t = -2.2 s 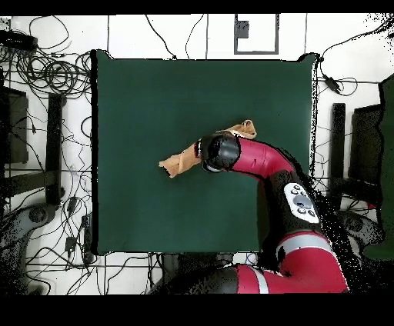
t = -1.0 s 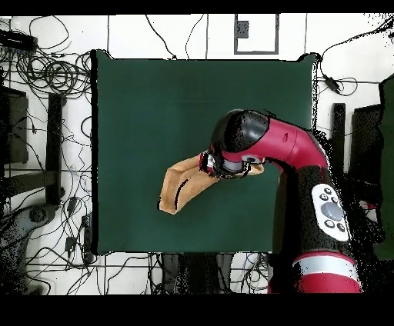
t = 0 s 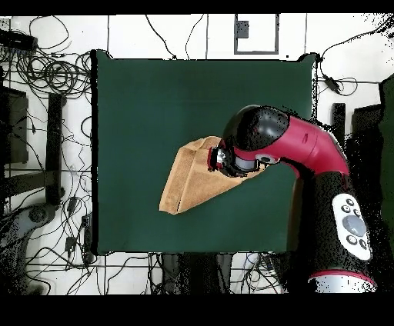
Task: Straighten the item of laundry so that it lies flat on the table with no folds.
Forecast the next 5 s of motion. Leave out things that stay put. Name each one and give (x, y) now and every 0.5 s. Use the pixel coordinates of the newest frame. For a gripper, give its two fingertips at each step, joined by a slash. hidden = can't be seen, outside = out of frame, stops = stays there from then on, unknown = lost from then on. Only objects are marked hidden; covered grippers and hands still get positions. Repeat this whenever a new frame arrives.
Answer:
gripper: (219, 170)/(232, 173) (217, 171)/(231, 174) (225, 145)/(238, 149) (237, 131)/(250, 135) (233, 128)/(245, 133) (220, 130)/(231, 134) (205, 141)/(215, 145) (198, 143)/(208, 147) (197, 143)/(207, 147) (192, 151)/(201, 154) (186, 165)/(196, 168)

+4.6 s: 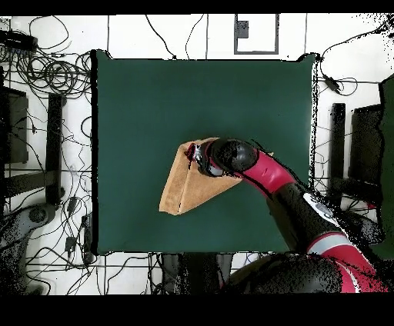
gripper: (189, 155)/(199, 159) (186, 165)/(196, 169) (188, 161)/(199, 164) (208, 130)/(220, 131) (200, 137)/(212, 138) (194, 149)/(205, 151) (190, 154)/(200, 155) (188, 155)/(199, 158) (186, 167)/(196, 170) (197, 164)/(208, 166) (223, 123)/(236, 123)

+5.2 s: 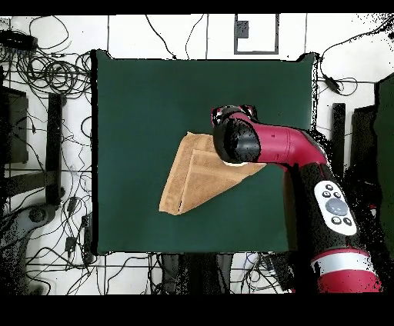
gripper: (227, 107)/(241, 106) (228, 110)/(241, 110) (217, 125)/(229, 126) (207, 131)/(217, 132) (206, 129)/(217, 130) (205, 130)/(216, 132) (207, 130)/(217, 132) (215, 126)/(226, 127) (216, 127)/(227, 129) (212, 135)/(223, 137) (208, 142)/(218, 143)

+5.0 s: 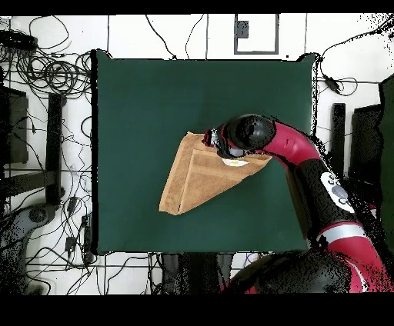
gripper: (208, 142)/(218, 143) (203, 144)/(214, 146) (202, 143)/(212, 145) (202, 143)/(212, 145) (201, 142)/(211, 144) (200, 141)/(210, 144) (196, 144)/(206, 147) (193, 149)/(203, 151) (195, 140)/(205, 142) (197, 128)/(208, 130) (197, 136)/(208, 139)

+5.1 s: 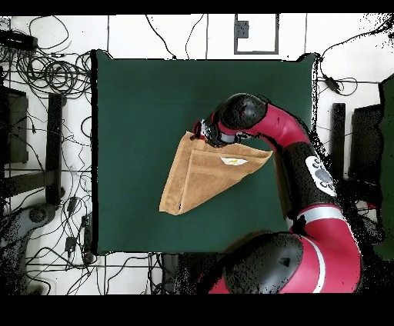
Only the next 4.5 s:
gripper: (197, 139)/(207, 141) (197, 140)/(207, 143) (196, 141)/(207, 143) (196, 149)/(206, 151) (194, 153)/(204, 156) (194, 153)/(204, 156) (194, 153)/(204, 155) (194, 153)/(204, 156) (199, 161)/(209, 163) (209, 188)/(220, 191)

